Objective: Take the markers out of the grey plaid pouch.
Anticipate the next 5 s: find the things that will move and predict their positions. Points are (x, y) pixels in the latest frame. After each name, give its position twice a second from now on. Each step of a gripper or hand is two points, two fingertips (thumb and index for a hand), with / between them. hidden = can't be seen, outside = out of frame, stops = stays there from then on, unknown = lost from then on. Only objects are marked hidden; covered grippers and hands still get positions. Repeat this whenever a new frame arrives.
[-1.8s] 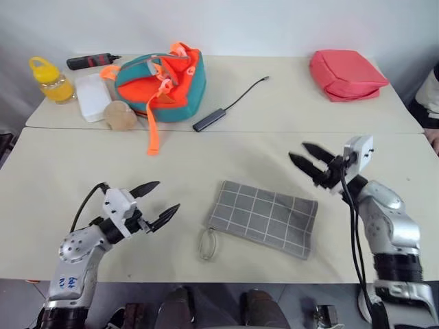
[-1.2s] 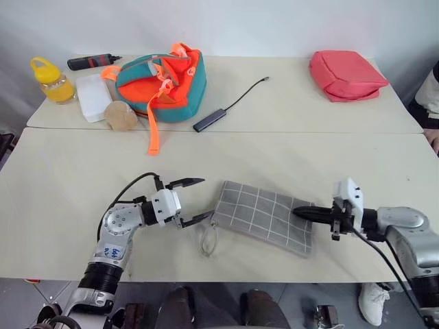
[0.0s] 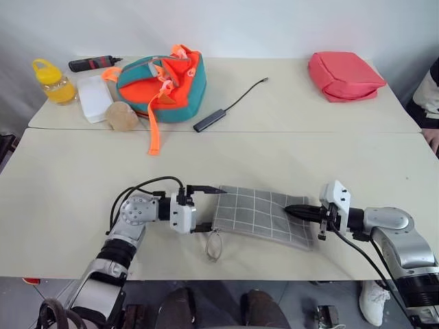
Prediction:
grey plaid pouch: (263, 217) (253, 198) (240, 175) (232, 157) (230, 159) (227, 161) (226, 162) (225, 162) (228, 165) (230, 166) (232, 167)
left gripper: (228, 192)/(221, 225) (223, 183)/(218, 208) (215, 173)/(210, 189) (211, 166)/(206, 173) (206, 166)/(203, 173) (201, 166)/(199, 173) (198, 168)/(197, 174) (199, 171)/(197, 176) (201, 172)/(200, 178) (204, 174)/(203, 179) (206, 174)/(204, 180)
right gripper: (284, 208)/(286, 211) (267, 201)/(266, 209) (246, 191)/(241, 207) (226, 191)/(216, 209) (253, 179)/(248, 190) (280, 167)/(279, 171) (285, 167)/(278, 178) (250, 162)/(250, 167) (241, 164)/(242, 168) (242, 166)/(244, 171) (242, 170)/(244, 174)
human hand: (427, 142)/(434, 154) (427, 142)/(434, 153) (428, 141)/(434, 153) (425, 141)/(432, 151) (424, 140)/(431, 150) (423, 139)/(430, 149) (423, 138)/(430, 149) (420, 136)/(426, 146) (417, 134)/(423, 144) (416, 133)/(421, 144) (414, 132)/(419, 143)

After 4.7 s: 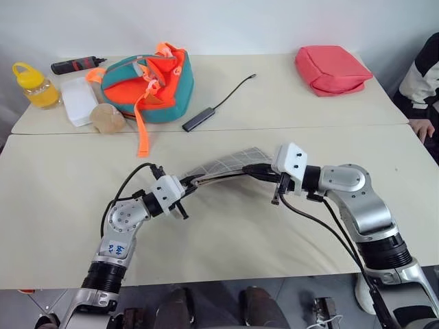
grey plaid pouch: (230, 167) (233, 167) (235, 168) (237, 170) (240, 170) (245, 172) (250, 172) (259, 173) (263, 176) (261, 175) (253, 169)
left gripper: (205, 174)/(204, 180) (207, 174)/(205, 180) (209, 174)/(207, 180) (212, 175)/(210, 180) (216, 176)/(214, 182) (218, 175)/(218, 183) (221, 176)/(223, 184) (229, 182)/(231, 188) (235, 186)/(238, 191) (232, 184)/(235, 189) (222, 174)/(225, 178)
right gripper: (242, 167)/(244, 172) (241, 171)/(243, 175) (239, 172)/(241, 176) (238, 174)/(240, 178) (239, 175)/(239, 179) (241, 173)/(241, 182) (244, 169)/(242, 182) (245, 171)/(243, 182) (249, 177)/(248, 185) (248, 176)/(247, 184) (249, 169)/(248, 176)

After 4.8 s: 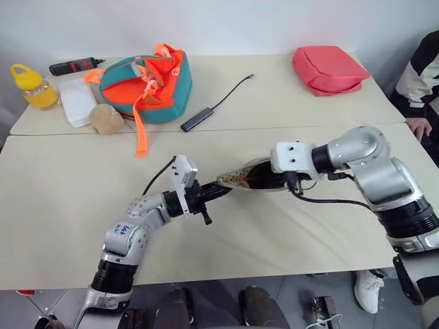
grey plaid pouch: (259, 175) (244, 160) (242, 160) (244, 160) (245, 160) (246, 161) (248, 162) (259, 171) (259, 180) (256, 183) (255, 186)
black marker with red cap: (263, 182) (261, 163) (269, 106) (309, 155) (309, 164) (309, 164) hidden hidden hidden hidden hidden
left gripper: (230, 182)/(233, 188) (211, 161)/(213, 164) (209, 167)/(211, 169) (209, 171)/(211, 175) (209, 172)/(211, 175) (209, 173)/(211, 176) (215, 168)/(217, 171) (229, 179)/(230, 182) (231, 187)/(232, 189) stops
right gripper: (247, 176)/(247, 183) (251, 158)/(250, 164) (270, 101)/(267, 113) (306, 152)/(303, 157) (306, 162)/(303, 168) (295, 115)/(288, 140) (237, 159)/(236, 164) (246, 164)/(246, 169) (242, 177)/(244, 186) (238, 181)/(241, 192) (236, 186)/(238, 194)
human hand: (413, 131)/(418, 142) (412, 131)/(418, 142) outside (404, 125)/(410, 136) (404, 125)/(410, 136) outside (405, 127)/(412, 138) (405, 125)/(411, 136) (405, 127)/(411, 138) (403, 127)/(409, 137) (401, 127)/(408, 137)

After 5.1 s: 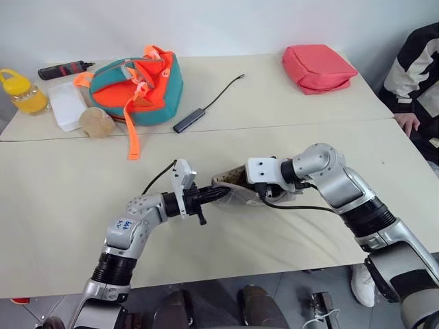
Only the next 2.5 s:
grey plaid pouch: (255, 186) (255, 186) (248, 173) (219, 149) (207, 151) (195, 154)
green highlighter marker: hidden hidden (263, 175) (257, 156) (271, 170) (285, 185)
left gripper: (230, 187)/(230, 190) (229, 188)/(230, 191) (217, 179)/(218, 182) (188, 153)/(188, 159) (176, 156)/(184, 172) (165, 159)/(180, 184)
right gripper: (236, 188)/(238, 194) (242, 186)/(243, 192) (259, 170)/(258, 180) (264, 149)/(261, 163) (276, 154)/(271, 175) (289, 159)/(280, 187)

